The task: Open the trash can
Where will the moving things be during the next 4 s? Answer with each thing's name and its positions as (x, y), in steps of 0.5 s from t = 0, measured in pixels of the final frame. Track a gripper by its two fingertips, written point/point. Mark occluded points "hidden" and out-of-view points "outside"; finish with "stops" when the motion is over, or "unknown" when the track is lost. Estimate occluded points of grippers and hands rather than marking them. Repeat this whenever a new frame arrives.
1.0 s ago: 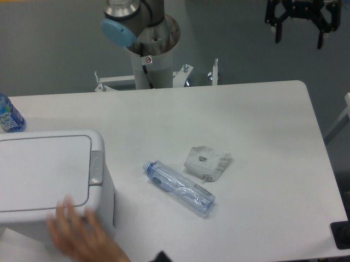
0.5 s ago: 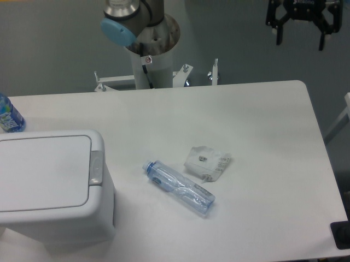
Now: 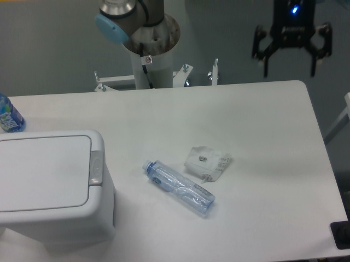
white trash can lid: (43, 173) (43, 173) (43, 173) (43, 173) (43, 173) (43, 173) (21, 171) (1, 169) (1, 169)
gripper: (313, 74)/(269, 75) (252, 119)/(209, 121) (196, 154)/(152, 153) (164, 168)/(121, 164) (151, 173)/(108, 167) (147, 176)/(104, 169) (147, 177)/(105, 171) (147, 177)/(103, 170) (240, 149)/(192, 155)

